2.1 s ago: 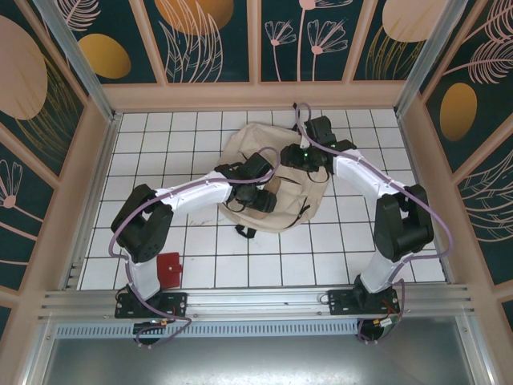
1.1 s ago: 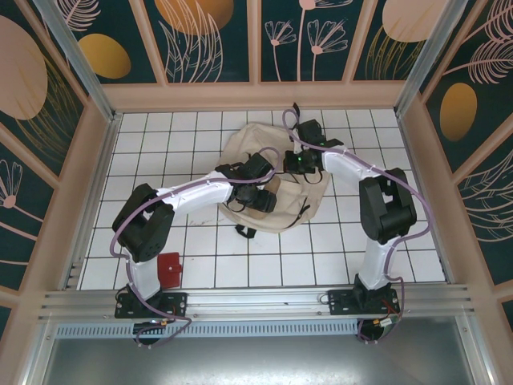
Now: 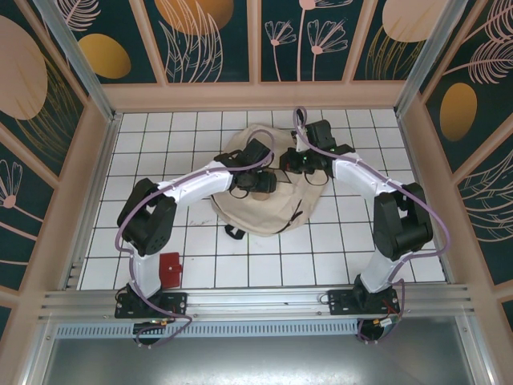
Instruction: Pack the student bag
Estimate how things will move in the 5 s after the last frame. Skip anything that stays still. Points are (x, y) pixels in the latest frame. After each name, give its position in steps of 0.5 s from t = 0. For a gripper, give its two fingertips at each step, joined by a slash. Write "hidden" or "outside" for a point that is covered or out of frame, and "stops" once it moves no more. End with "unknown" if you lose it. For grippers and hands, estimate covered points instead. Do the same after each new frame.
tan case: (263, 181) (267, 178) (271, 174) (275, 171) (276, 170) stops
red wallet: (168, 270) (168, 270) (168, 270) (168, 270) (168, 270) (168, 270) (169, 269) (186, 243) (197, 226) (207, 229) (214, 228)
robot's left gripper: (254, 184)/(269, 185) (250, 182)/(269, 176) (252, 189)/(264, 184) (269, 180)/(274, 177) (262, 186)/(273, 178) (177, 242)/(200, 226) (164, 262)/(186, 244) (195, 214)/(217, 199) (175, 224)/(199, 211) (193, 234)/(211, 226) (209, 237)/(214, 234)

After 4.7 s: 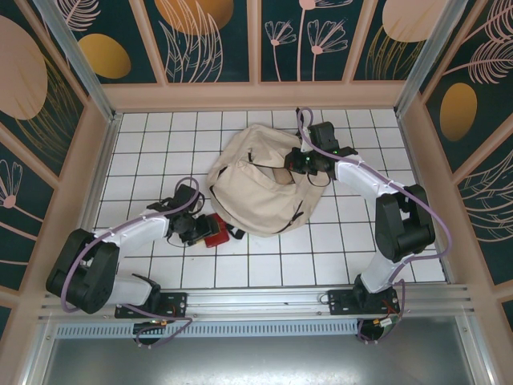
red wallet: (214, 230) (212, 226) (220, 200) (244, 184) (268, 182) (271, 174) (270, 169) (277, 162) (277, 162) (277, 166) hidden
robot's left gripper: (204, 238)/(216, 232) (211, 234)/(212, 233) (200, 199)/(200, 199) (249, 193)/(249, 193) (262, 184)/(262, 184) (263, 175)/(263, 174) (264, 171)/(265, 171) (276, 161)/(276, 161) (266, 174)/(273, 160) (220, 173)/(233, 159) (213, 165)/(225, 158)
robot's right gripper: (286, 164)/(286, 164) (286, 164)/(286, 164) (286, 164)/(286, 164) (285, 162)/(285, 162) (284, 160)/(284, 160) (284, 161)/(284, 161) (280, 161)/(281, 161) (281, 162)/(281, 162) (284, 161)/(284, 161) (279, 170)/(289, 172) (255, 178)/(256, 178)

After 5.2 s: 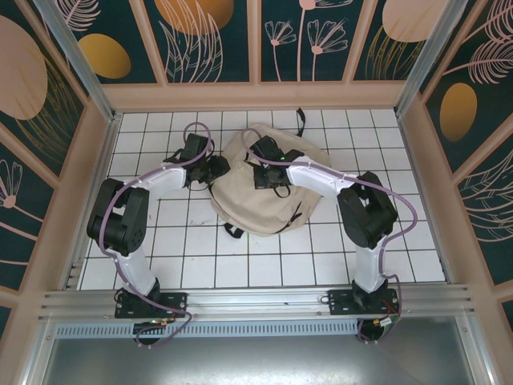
beige backpack: (269, 180) (278, 183) (278, 184) stops
robot's left gripper: (218, 172)/(226, 168) (237, 200)/(242, 197) (229, 192)/(241, 186) (203, 182)/(218, 171) (202, 182)/(217, 171) (202, 183)/(217, 172) (215, 180)/(226, 170) (240, 173)/(249, 166) (246, 171)/(252, 167) (252, 169)/(252, 169) (250, 170)/(250, 170)
robot's right gripper: (265, 181)/(265, 181) (287, 169)/(287, 169) (276, 170)/(283, 170) (247, 161)/(258, 158) (246, 163)/(257, 159) (257, 160)/(259, 159) (261, 158)/(262, 158) (261, 161)/(261, 161) (262, 163)/(262, 163) (275, 164)/(275, 164) (313, 168)/(313, 168)

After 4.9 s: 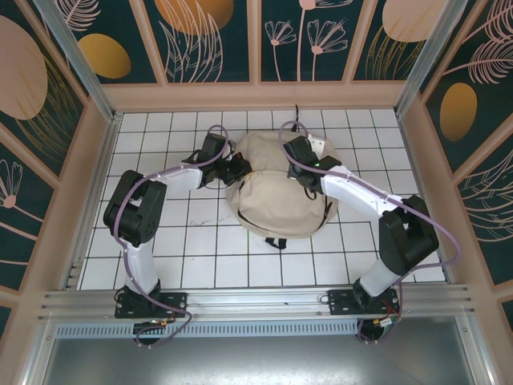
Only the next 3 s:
robot's left gripper: (250, 170)/(251, 170) (248, 171)/(248, 171) (207, 155)/(223, 142) (132, 170)/(158, 154) (126, 186)/(154, 174) (132, 185)/(160, 177) (130, 181)/(159, 173)
robot's right gripper: (307, 167)/(307, 167) (333, 172)/(333, 172) (329, 143)/(351, 152) (372, 157)/(400, 172) (363, 175)/(391, 186) (357, 172)/(385, 181) (353, 173)/(380, 180)

